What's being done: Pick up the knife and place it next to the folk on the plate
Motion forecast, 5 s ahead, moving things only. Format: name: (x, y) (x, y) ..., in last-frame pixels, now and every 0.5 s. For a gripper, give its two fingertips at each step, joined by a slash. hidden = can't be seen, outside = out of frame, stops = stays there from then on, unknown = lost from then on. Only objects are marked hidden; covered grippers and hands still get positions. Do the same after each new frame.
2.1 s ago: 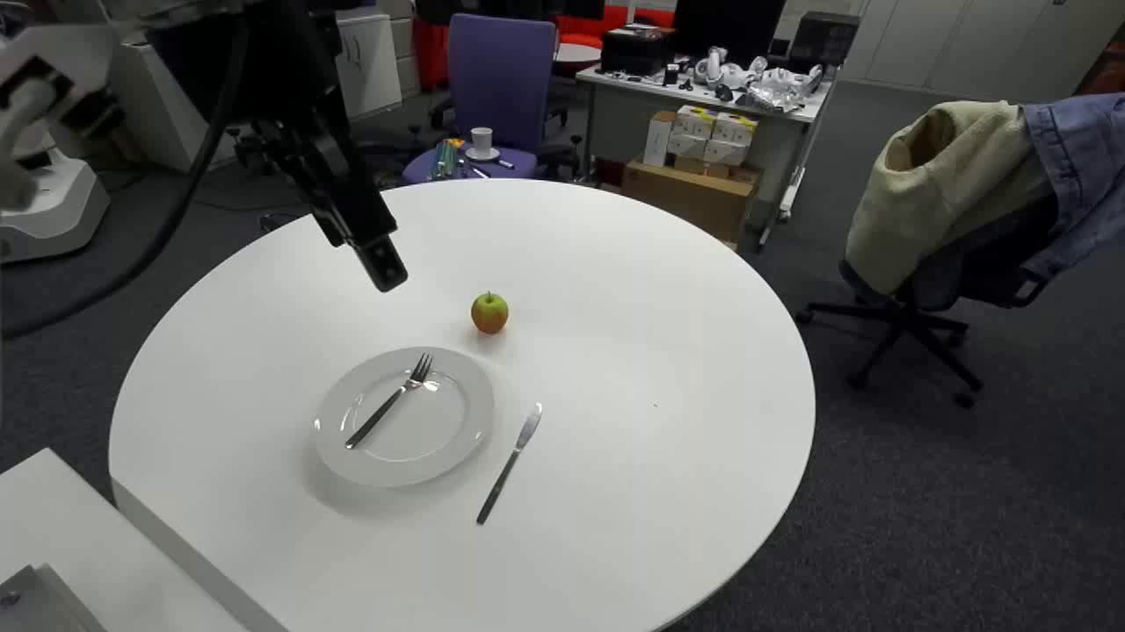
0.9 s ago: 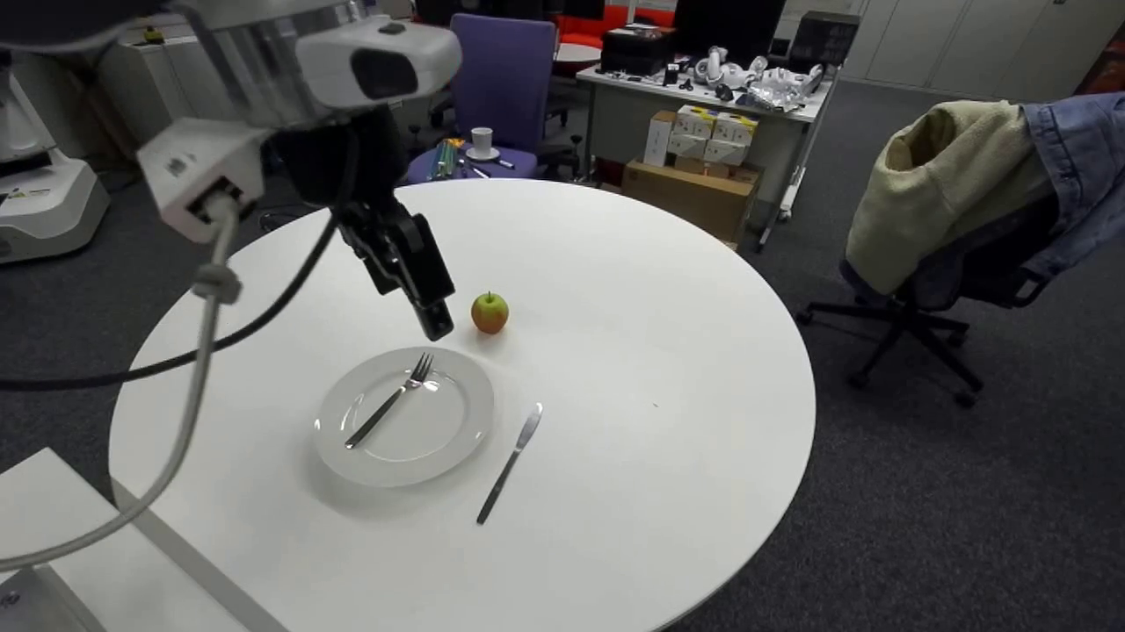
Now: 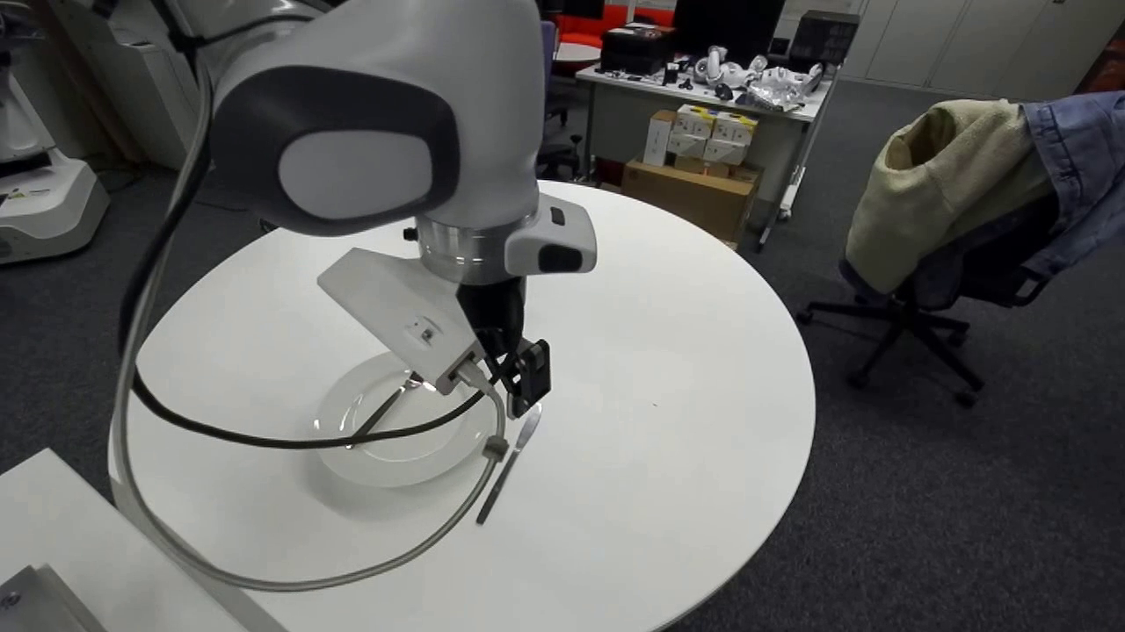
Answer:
gripper: (518, 415)/(459, 368) (519, 416)/(460, 370) (536, 442)/(479, 397) (551, 464)/(497, 426) (564, 462)/(507, 434) (565, 463)/(508, 436) (559, 465)/(502, 440) stops

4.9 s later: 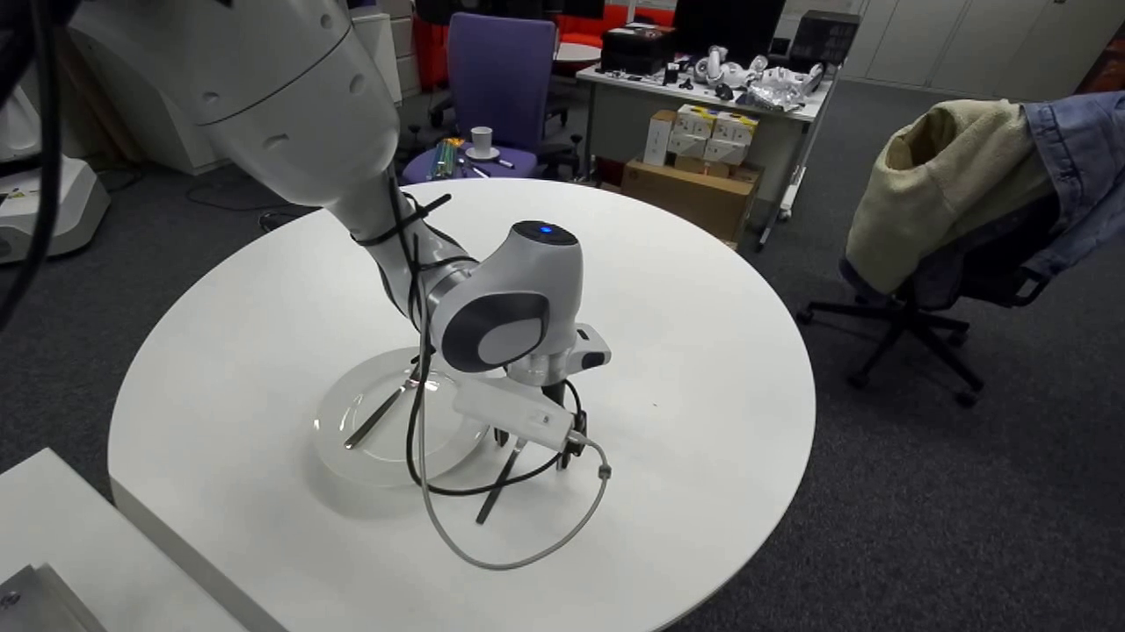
gripper: (560, 467)/(505, 446) (557, 472)/(502, 450) (540, 482)/(485, 459) (542, 489)/(487, 464) (538, 490)/(491, 468) (535, 489)/(491, 468) (530, 487)/(500, 473) (521, 483)/(511, 478) (520, 478)/(518, 477) (522, 478)/(516, 475) (539, 484)/(501, 465)

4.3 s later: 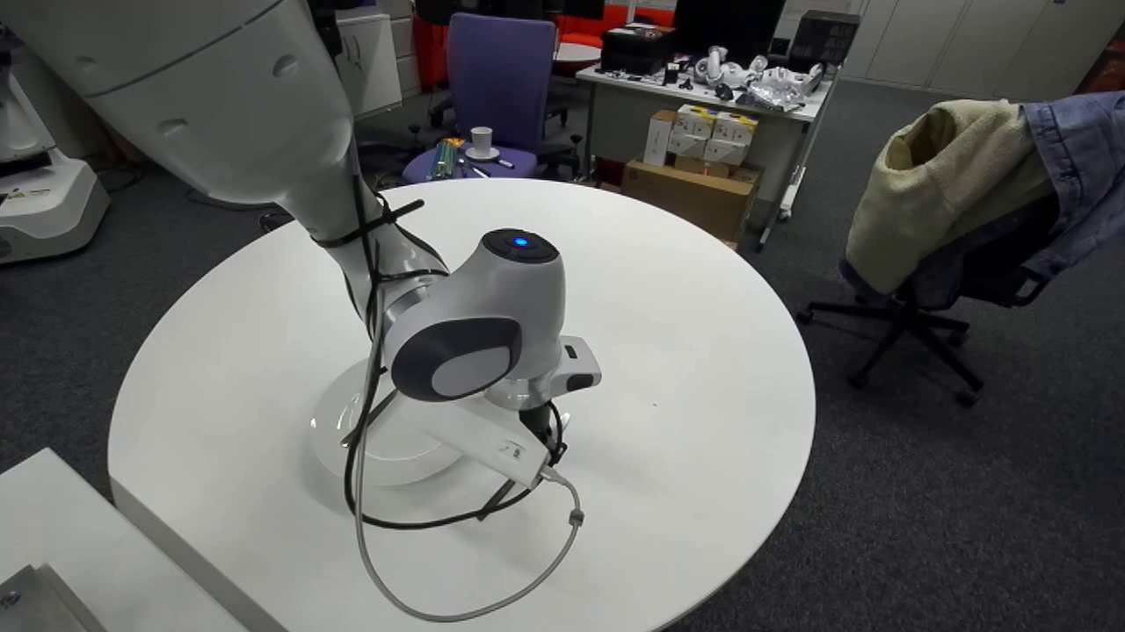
gripper: (520, 477)/(519, 477) (533, 483)/(506, 469) (550, 491)/(496, 462) (552, 496)/(499, 465) (545, 478)/(493, 450) (541, 478)/(490, 449) (541, 479)/(491, 450) (543, 493)/(493, 462) (542, 485)/(520, 471) (537, 480)/(532, 476) (537, 479)/(532, 476)

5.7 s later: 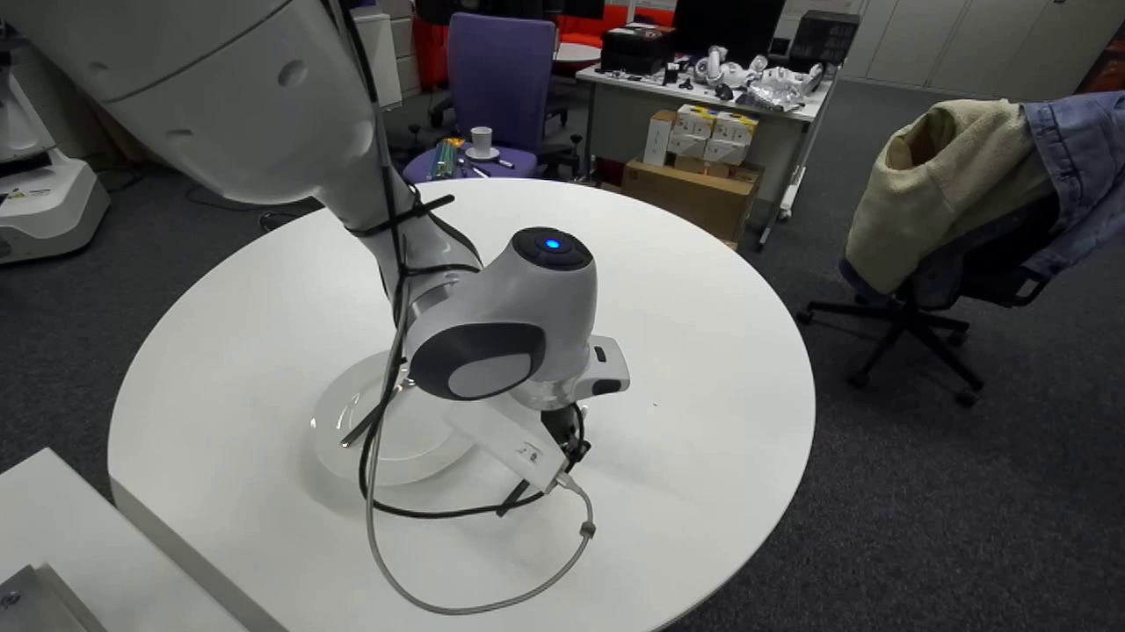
silver table knife: (543, 456) (536, 421) (512, 386) (473, 388) (432, 391) (427, 386) (425, 390) (421, 403) (417, 409) stops
gripper: (544, 468)/(539, 465) (538, 430)/(533, 428) (512, 395)/(506, 394) (476, 394)/(470, 392) (439, 399)/(433, 397) (431, 391)/(426, 389) (427, 396)/(422, 394) (424, 409)/(419, 407) (420, 416)/(415, 414) stops

